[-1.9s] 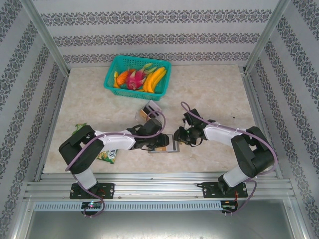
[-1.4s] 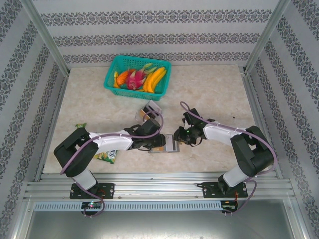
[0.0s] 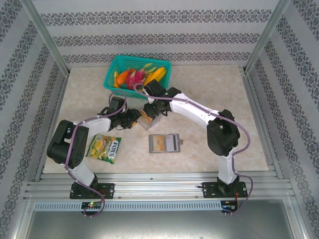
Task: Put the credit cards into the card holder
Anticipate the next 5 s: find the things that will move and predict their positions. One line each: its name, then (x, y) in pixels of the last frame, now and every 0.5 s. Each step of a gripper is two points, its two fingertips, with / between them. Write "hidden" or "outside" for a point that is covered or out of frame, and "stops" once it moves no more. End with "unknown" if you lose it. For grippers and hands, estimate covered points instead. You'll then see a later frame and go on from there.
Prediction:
orange credit card: (146, 116) (147, 117) (147, 118) hidden hidden hidden hidden hidden hidden (151, 111) (169, 123)
robot's left gripper: (137, 121)/(141, 116) (135, 120)/(140, 115) (136, 119)/(140, 114) (136, 118)/(139, 114) (136, 118)/(139, 114) (136, 118)/(139, 114) (136, 118)/(138, 114) (136, 118)/(138, 114) (135, 118)/(138, 115) (134, 111)/(138, 106) (141, 125)/(146, 121)
robot's right gripper: (149, 112)/(154, 110) (146, 114)/(150, 112) (144, 117)/(148, 115) (145, 118)/(148, 115) (146, 117)/(149, 114) (146, 117)/(150, 114) (147, 116)/(149, 114) (147, 115)/(149, 113) (147, 113)/(147, 113) (155, 109)/(155, 109) (178, 125)/(178, 125)

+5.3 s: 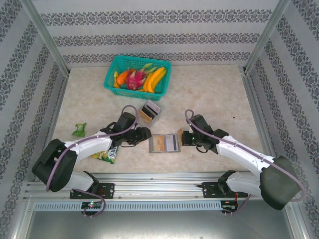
robot's left gripper: (145, 138)/(151, 136) (147, 143)/(153, 141) stops

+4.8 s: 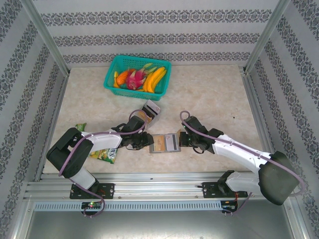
orange credit card: (179, 137) (176, 137) (169, 137) (167, 135) (169, 134) (168, 139) (167, 142) stops
robot's left gripper: (149, 144)/(153, 143) (149, 144)/(153, 143) (149, 144)/(153, 142) (143, 136)/(148, 134) (144, 142)/(150, 140) (146, 143)/(152, 141) stops
robot's right gripper: (182, 139)/(182, 139) (179, 139)/(179, 139) (175, 136)/(175, 136) (165, 137)/(165, 137) (175, 137)/(175, 137) (172, 141)/(172, 141) (172, 145)/(172, 145) (172, 145)/(172, 145) (169, 146)/(169, 146) (169, 144)/(170, 145) (170, 141)/(174, 143)

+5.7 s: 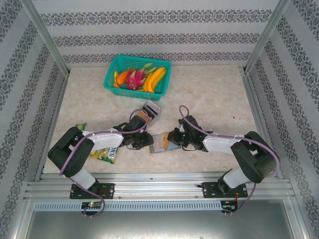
robot's right gripper: (168, 138)/(168, 138) (170, 140)/(170, 140) (169, 141)/(169, 141) (170, 141)/(170, 141) (169, 143)/(169, 143) (168, 141)/(168, 141) (165, 141)/(166, 142) (166, 143)/(169, 144) (162, 142)/(163, 143) (166, 144)/(169, 144) (178, 144)/(179, 144)

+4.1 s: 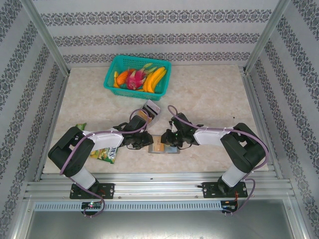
robot's right gripper: (161, 142)/(163, 143) (169, 145)/(171, 146) (179, 144)/(180, 144) (169, 144)/(169, 144) (165, 145)/(165, 145) (177, 137)/(183, 137) (179, 144)/(185, 145) (183, 144)/(183, 144) (189, 144)/(194, 147) (184, 143)/(186, 143) (187, 145)/(188, 145)

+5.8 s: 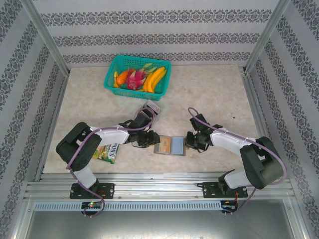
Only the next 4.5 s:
orange credit card: (165, 145) (167, 144) (166, 142) (161, 141) (159, 141) (159, 141) hidden hidden hidden hidden
robot's left gripper: (155, 144)/(159, 142) (160, 141)/(163, 140) (163, 139)/(163, 139) (156, 138)/(157, 137) (156, 138)/(156, 138) (155, 138)/(156, 138) (157, 135)/(157, 135) (170, 138)/(175, 137) (169, 144)/(171, 144) (165, 143)/(168, 142)
robot's right gripper: (187, 145)/(188, 145) (187, 145)/(188, 146) (187, 145)/(188, 145) (190, 144)/(193, 145) (172, 139)/(179, 140) (178, 141)/(183, 141) (184, 143)/(184, 143) (182, 142)/(182, 142) (180, 140)/(181, 140) (173, 139)/(174, 140)

